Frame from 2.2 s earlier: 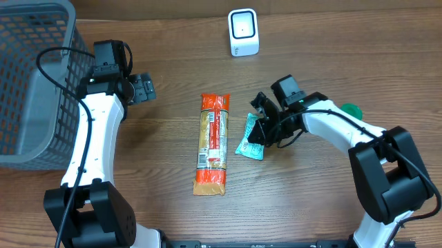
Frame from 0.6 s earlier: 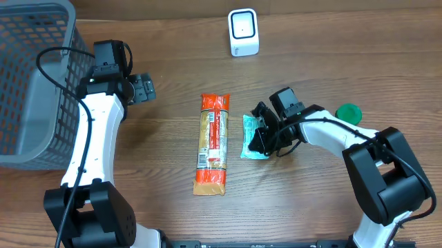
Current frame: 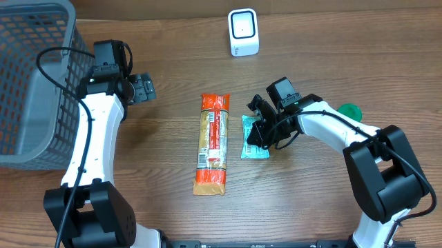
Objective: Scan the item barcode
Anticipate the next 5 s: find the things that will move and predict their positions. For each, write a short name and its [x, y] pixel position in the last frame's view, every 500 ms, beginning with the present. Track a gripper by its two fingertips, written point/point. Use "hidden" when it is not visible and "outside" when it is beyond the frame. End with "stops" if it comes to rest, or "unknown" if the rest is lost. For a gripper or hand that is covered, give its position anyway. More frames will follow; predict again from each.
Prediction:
robot's right gripper: [249, 149]/[249, 149] [243, 151]/[243, 151] [242, 159]/[242, 159] [254, 145]/[254, 145] [268, 144]/[268, 144] [263, 155]/[263, 155] [263, 155]/[263, 155] [261, 154]/[261, 154] [260, 156]/[260, 156] [255, 162]/[255, 162] [258, 160]/[258, 160]

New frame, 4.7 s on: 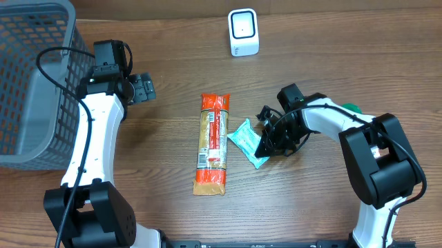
teal packet: [251, 143] [251, 143] [251, 143] [252, 143] [252, 141] [253, 138] [255, 139] [263, 138] [269, 132] stops
robot's right gripper: [258, 163]/[258, 163] [257, 162]/[257, 162] [254, 161]/[254, 161] [254, 166]/[254, 166] [257, 174]/[257, 174] [257, 148]/[257, 148] [265, 153]/[265, 153] [277, 142]/[279, 141] [264, 113]/[274, 110] [241, 128]/[249, 125] [261, 156]/[270, 153]

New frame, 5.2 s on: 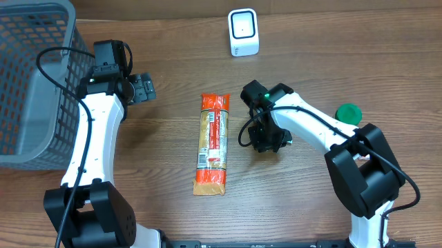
teal packet: [270, 132] [272, 129] [270, 128] [268, 128] [268, 128] [267, 127] [267, 126] [268, 126] [269, 125] [271, 124] [273, 122]
robot's right gripper: [262, 157]/[271, 154] [271, 139]/[294, 137] [268, 146]/[292, 149] [272, 148]/[294, 147] [272, 136]/[304, 142] [275, 142]/[293, 150] [275, 139]/[287, 145] [277, 134]/[292, 141] [280, 130]/[293, 137] [281, 136]/[286, 138] [286, 136]/[286, 136]

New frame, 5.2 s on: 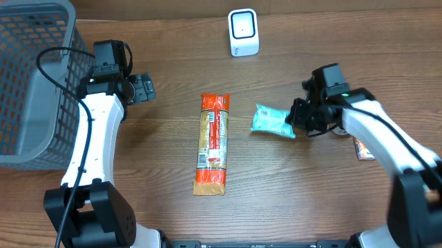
teal packet: [274, 121] [272, 113] [272, 94] [271, 40] [266, 10] [259, 7] [257, 9] [255, 12] [253, 17] [252, 20] [249, 23]
robot's right gripper: [289, 124]/[289, 124] [289, 116]/[289, 116] [295, 90]/[295, 90] [304, 22]/[304, 22] [267, 12]/[267, 12] [257, 14]/[257, 14] [254, 16]/[254, 16] [253, 18]/[253, 18] [252, 26]/[252, 26] [246, 31]/[246, 31] [244, 34]/[244, 34]

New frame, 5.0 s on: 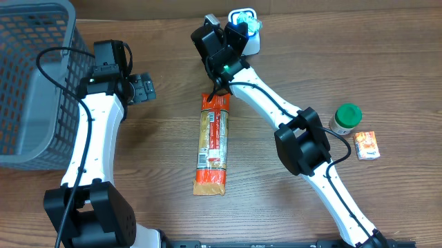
teal packet: [249, 23] [248, 25] [264, 15] [278, 88] [290, 137] [297, 145] [298, 145] [303, 147] [312, 152] [319, 155] [336, 152]
robot's right gripper: [244, 34]/[244, 34] [243, 37]/[243, 37] [268, 24]/[268, 24] [291, 85]/[291, 85] [303, 138]/[303, 138] [301, 125]/[314, 117] [271, 131]/[277, 130] [293, 145]/[299, 144] [295, 151]/[301, 150] [300, 166]/[307, 164] [318, 162]/[325, 161]

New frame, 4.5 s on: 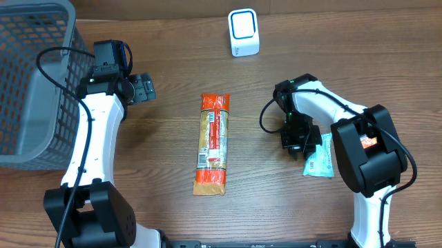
teal packet: [319, 155] [336, 152] [337, 152] [340, 150] [341, 149] [340, 149] stops
robot's right gripper: [300, 166]/[307, 164] [318, 162]/[325, 161] [304, 159]/[311, 157] [253, 153]/[259, 152] [222, 147]/[231, 146] [214, 151]/[220, 151] [210, 158]/[218, 157] [211, 156]/[218, 156] [211, 155]/[219, 155] [211, 154]/[220, 154] [207, 159]/[217, 159]

